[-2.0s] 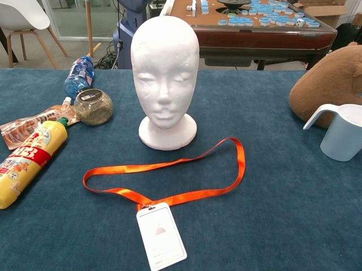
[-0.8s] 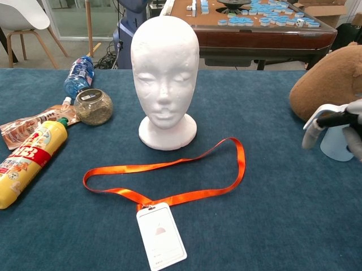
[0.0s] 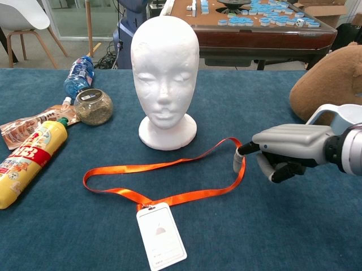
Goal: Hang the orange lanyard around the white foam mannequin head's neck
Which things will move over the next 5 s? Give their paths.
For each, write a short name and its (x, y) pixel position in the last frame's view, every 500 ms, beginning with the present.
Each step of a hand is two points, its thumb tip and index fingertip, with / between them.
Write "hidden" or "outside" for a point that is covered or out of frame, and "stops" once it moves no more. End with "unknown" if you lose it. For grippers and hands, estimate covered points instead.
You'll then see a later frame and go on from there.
orange lanyard with white badge: (164, 200) (165, 201) (170, 205) (176, 208) stops
left robot hand: outside outside outside outside (11, 124)/(18, 105) (60, 145)/(77, 133) (94, 163)/(109, 153) (104, 171)/(116, 162) (109, 175)/(116, 168) (116, 174)/(118, 168) (121, 174)/(120, 169)
right robot hand: (259, 155)/(237, 171) (254, 158)/(234, 172) (279, 182)/(253, 187) (298, 190)/(264, 155) (302, 156)/(278, 88) (324, 134)/(303, 67) (330, 143)/(308, 78) (336, 147)/(313, 82) (340, 149)/(318, 85) (345, 150)/(323, 87) (343, 167)/(311, 99)

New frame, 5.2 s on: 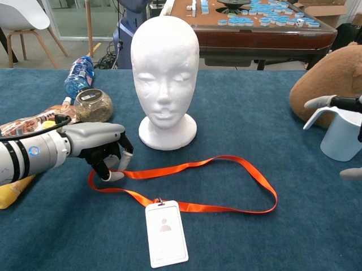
orange lanyard with white badge: (177, 207) (177, 207) (177, 207) (177, 208) (176, 208) (177, 207) (177, 188) (177, 150) (167, 121) (159, 106) (158, 107)
left robot hand: (123, 174)/(121, 170) (123, 172)/(120, 169) (122, 173)/(120, 169) (120, 174)/(118, 169) (119, 174)/(117, 169) (118, 170)/(116, 166) (115, 128)/(113, 123) (109, 63)/(104, 57) (104, 38)/(98, 32) (106, 29)/(100, 24) (114, 34)/(112, 27)
right robot hand: (341, 174)/(305, 106) (287, 171)/(268, 134) (252, 167)/(251, 149) (234, 164)/(238, 153) (226, 162)/(231, 156) (223, 159)/(229, 155) (234, 122)/(240, 118) (256, 50)/(266, 46) (247, 23)/(257, 19) (234, 14)/(243, 10) (225, 15)/(233, 11)

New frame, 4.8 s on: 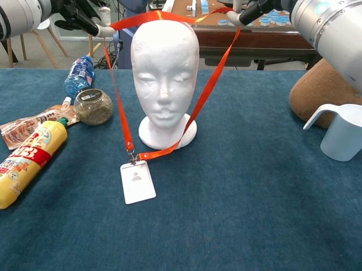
orange lanyard with white badge: (158, 106) (157, 108) (158, 117) (162, 126) (162, 132) (163, 150) stops
left robot hand: (113, 31)/(107, 26) (117, 38)/(119, 29) (119, 34)/(114, 9) (120, 18)/(108, 6) (112, 5)/(102, 2) (90, 0)/(86, 0) (61, 49)/(62, 7) (28, 77)/(44, 52) (30, 114)/(48, 105) (61, 140)/(86, 133) (86, 156)/(115, 145)
right robot hand: (228, 14)/(236, 10) (220, 17)/(227, 12) (217, 27)/(221, 0) (219, 28)/(222, 0) (217, 29)/(219, 0) (209, 27)/(213, 0) (230, 28)/(242, 0) (315, 47)/(326, 0) outside outside outside

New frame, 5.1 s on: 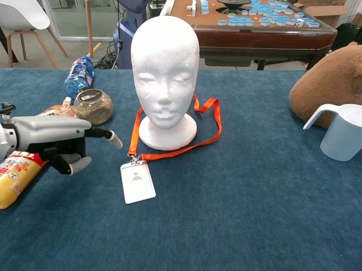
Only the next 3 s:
orange lanyard with white badge: (163, 151) (165, 154) (168, 159) (169, 161) (169, 162) (171, 169) (171, 169)
left robot hand: (90, 159)/(120, 147) (110, 173)/(135, 163) (131, 189)/(155, 179) (134, 191)/(157, 181) (128, 187)/(149, 178) (129, 189)/(153, 177) (95, 150)/(123, 131)

